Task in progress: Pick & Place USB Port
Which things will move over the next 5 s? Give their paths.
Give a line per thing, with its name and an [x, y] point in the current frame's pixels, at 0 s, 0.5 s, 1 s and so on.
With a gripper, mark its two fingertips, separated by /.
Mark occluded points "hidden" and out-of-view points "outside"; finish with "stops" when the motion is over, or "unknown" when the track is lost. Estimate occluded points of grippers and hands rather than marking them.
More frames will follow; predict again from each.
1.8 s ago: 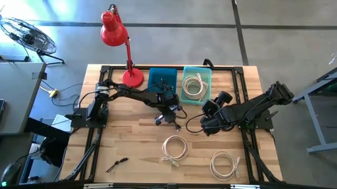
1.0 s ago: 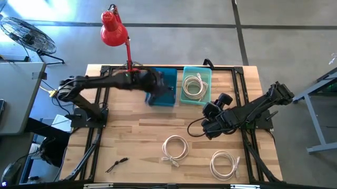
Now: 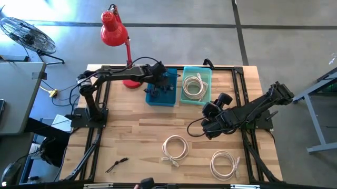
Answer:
white coiled cable: [175, 150] [175, 150] [175, 150] [175, 150] [175, 150] [175, 151] [173, 152] [175, 150] [177, 141] [179, 108] [186, 99]
robot's left gripper: [163, 81]/[162, 83] [161, 81]/[158, 88] [147, 93]/[145, 101] [145, 108]/[141, 117] [143, 103]/[142, 113] [138, 96]/[139, 107] [138, 97]/[139, 108] [138, 105]/[137, 116] [138, 108]/[137, 119] [139, 105]/[139, 116] [137, 104]/[136, 114]
robot's right gripper: [207, 107]/[211, 101] [207, 107]/[210, 102] [206, 107]/[210, 101] [188, 130]/[188, 123] [182, 133]/[183, 128] [183, 144]/[183, 140] [183, 143]/[183, 139] [182, 137]/[182, 137] [184, 129]/[184, 129] [192, 99]/[192, 99] [204, 75]/[204, 75]

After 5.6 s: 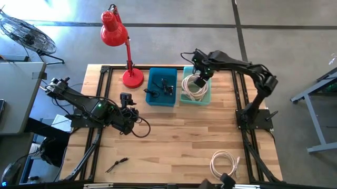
black bundled USB cable: [117, 164] [117, 164] [117, 164] [117, 164] [117, 164] [117, 164] [117, 164] [116, 163] [119, 155] [136, 130] [146, 113]
robot's left gripper: [137, 104]/[136, 114] [137, 104]/[136, 114] [137, 115]/[135, 126] [126, 138]/[128, 149] [116, 141]/[119, 151] [120, 156]/[122, 167] [118, 157]/[121, 167] [118, 156]/[120, 165] [120, 154]/[120, 155] [151, 124]/[151, 124] [159, 91]/[159, 91]
robot's right gripper: [204, 78]/[204, 78] [204, 79]/[206, 76] [205, 79]/[209, 75] [202, 85]/[205, 80] [198, 89]/[200, 83] [198, 90]/[200, 84] [200, 98]/[201, 92] [199, 102]/[200, 96] [197, 108]/[197, 102] [204, 107]/[205, 100] [209, 111]/[209, 105]

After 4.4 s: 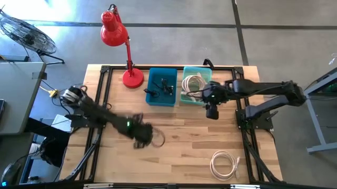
black bundled USB cable: [134, 134] [144, 116] [154, 98] [158, 93] stops
white coiled cable: [224, 165] [224, 165] [224, 165] [224, 165] [224, 165] [224, 165] [224, 165] [225, 165] [222, 163] [214, 155] [200, 131]
robot's left gripper: [144, 131]/[144, 131] [158, 96]/[158, 96] [162, 87]/[162, 87] [165, 84]/[164, 87] [167, 85]/[164, 91] [159, 98]/[155, 105] [157, 109]/[152, 116] [156, 109]/[152, 116] [156, 110]/[152, 117] [154, 112]/[150, 120] [139, 100]/[137, 109]
robot's right gripper: [203, 108]/[203, 101] [209, 111]/[209, 104] [208, 112]/[209, 105] [208, 109]/[209, 103] [211, 118]/[212, 112] [217, 147]/[218, 143] [217, 153]/[218, 148] [223, 160]/[224, 155] [223, 154]/[224, 149] [216, 142]/[216, 142] [203, 124]/[203, 124]

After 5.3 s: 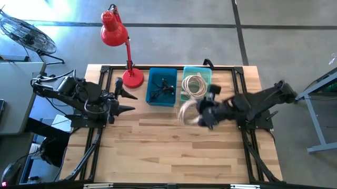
white coiled cable: [191, 112] [192, 103] [193, 93] [194, 87] stops
robot's left gripper: [138, 98]/[136, 107] [135, 95]/[133, 103] [133, 93]/[131, 102] [132, 92]/[131, 101] [131, 91]/[130, 99] [134, 92]/[133, 100] [133, 96]/[133, 97] [128, 95]/[128, 95] [115, 88]/[115, 89] [113, 90]/[113, 90] [114, 97]/[114, 97]
robot's right gripper: [197, 102]/[197, 102] [194, 74]/[194, 74] [198, 73]/[198, 73] [196, 77]/[198, 74] [195, 70]/[197, 65] [201, 75]/[203, 70] [211, 84]/[212, 78] [229, 84]/[229, 84] [231, 90]/[231, 90] [224, 94]/[224, 94] [216, 98]/[216, 98]

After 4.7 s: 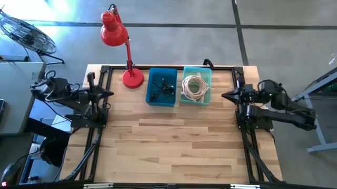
robot's left gripper: [115, 93]/[115, 93] [118, 100]/[118, 100] [126, 108]/[126, 108] [130, 114]/[130, 114] [132, 116]/[132, 116] [133, 121]/[133, 121] [133, 122]/[133, 122] [133, 123]/[133, 123] [133, 121]/[133, 121] [134, 117]/[134, 117] [135, 115]/[135, 115]
robot's right gripper: [221, 95]/[221, 95] [214, 100]/[214, 100] [210, 103]/[210, 103] [209, 106]/[209, 106] [209, 107]/[209, 107] [209, 107]/[209, 107] [208, 106]/[208, 106] [208, 107]/[208, 107] [208, 104]/[208, 104] [209, 101]/[209, 101] [210, 94]/[210, 94]

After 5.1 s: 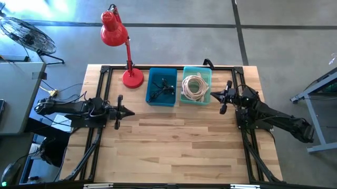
robot's right gripper: [210, 94]/[210, 94] [210, 94]/[210, 94] [210, 92]/[210, 92] [212, 92]/[212, 92] [215, 92]/[215, 92] [214, 95]/[214, 95] [212, 103]/[212, 103] [212, 106]/[212, 106] stops

